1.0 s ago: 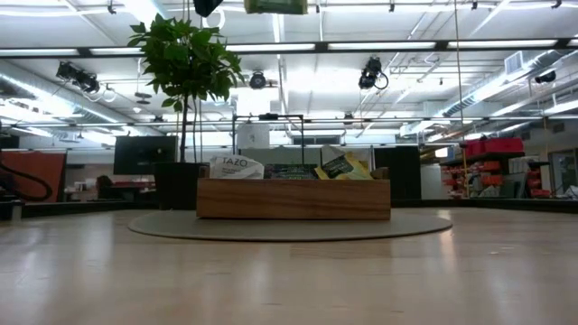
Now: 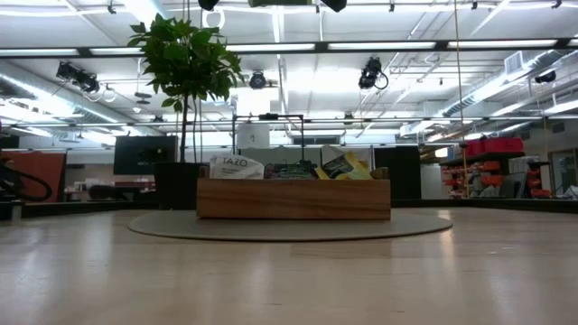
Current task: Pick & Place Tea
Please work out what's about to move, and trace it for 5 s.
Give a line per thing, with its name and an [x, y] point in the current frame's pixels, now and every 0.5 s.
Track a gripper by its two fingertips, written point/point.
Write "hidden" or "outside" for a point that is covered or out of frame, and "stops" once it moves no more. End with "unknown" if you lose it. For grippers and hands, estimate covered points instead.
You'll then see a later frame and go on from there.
yellow-green tea packet: [281, 0] [290, 2] [311, 29] [331, 92] [343, 133] [350, 152] [348, 155] [347, 157] [348, 171] [348, 185] [348, 186]
robot's right gripper: outside outside [314, 19]/[314, 20] [326, 81]/[326, 81] [338, 118]/[338, 118] [343, 131]/[343, 131] [344, 138]/[344, 138] [344, 143]/[344, 143] [346, 146]/[345, 147] [349, 147]/[346, 150] [346, 118]/[344, 122]

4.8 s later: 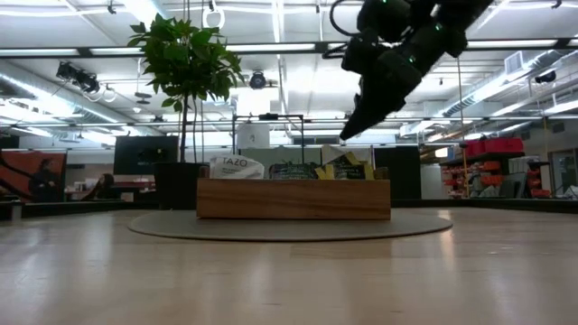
robot's left gripper: outside outside outside [204, 8]/[204, 8] [156, 32]/[156, 32] [142, 51]/[142, 51] [141, 86]/[140, 86] [143, 81]/[141, 78] stops
robot's right gripper: [344, 136]/[342, 140] [359, 84]/[359, 84] [395, 75]/[395, 75] [404, 63]/[404, 63] [398, 58]/[398, 58] [391, 49]/[391, 50] [386, 53]/[386, 54] [449, 97]/[449, 97] [445, 73]/[444, 73] [461, 41]/[461, 41] [459, 44]/[459, 44]

